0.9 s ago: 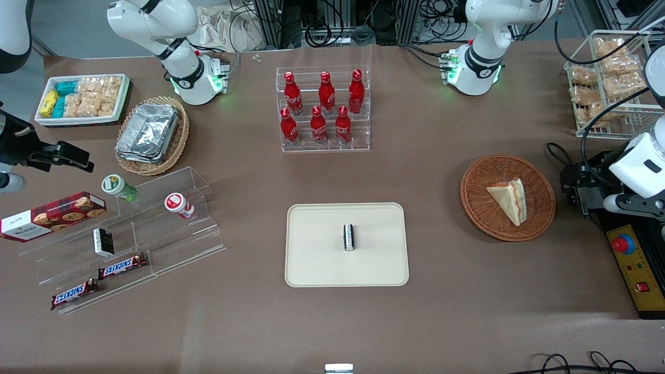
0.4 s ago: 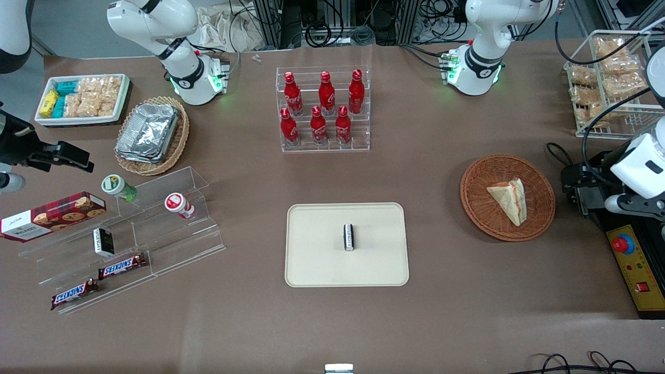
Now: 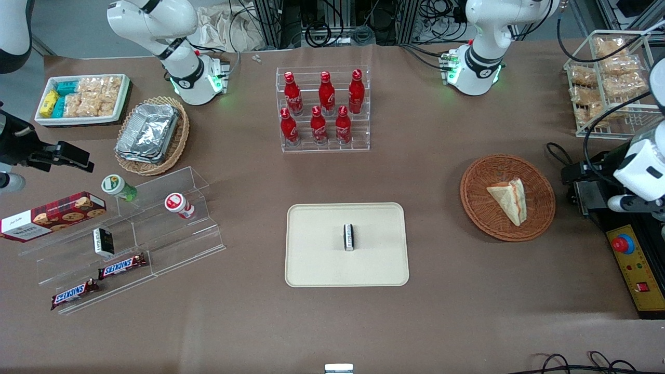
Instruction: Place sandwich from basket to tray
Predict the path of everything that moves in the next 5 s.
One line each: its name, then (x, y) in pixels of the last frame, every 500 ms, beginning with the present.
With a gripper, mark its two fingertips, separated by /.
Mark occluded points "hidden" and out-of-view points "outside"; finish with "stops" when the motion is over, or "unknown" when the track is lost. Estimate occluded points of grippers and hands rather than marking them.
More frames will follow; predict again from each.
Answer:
triangular sandwich: (509, 199) (509, 199) (509, 199) (509, 199) (509, 200) (516, 199) (546, 188) (526, 197) (440, 212) (401, 230) (387, 242)
gripper: (563, 182)/(603, 182) (530, 196)/(558, 183) (513, 196)/(536, 181) (502, 200)/(522, 184) (503, 199)/(514, 189) (507, 197)/(511, 193) (537, 184)/(543, 180) (542, 184)/(549, 182) (429, 193)/(437, 192) (388, 224)/(394, 224) (384, 233)/(390, 232)

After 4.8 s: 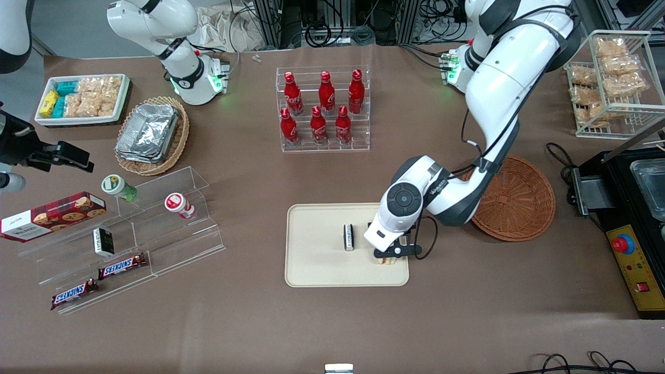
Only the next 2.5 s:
gripper: (385, 232)/(391, 232) (378, 235)/(395, 233) (373, 238)/(402, 235) (405, 243)/(438, 236) (475, 224)/(514, 219) (545, 196)/(587, 197)

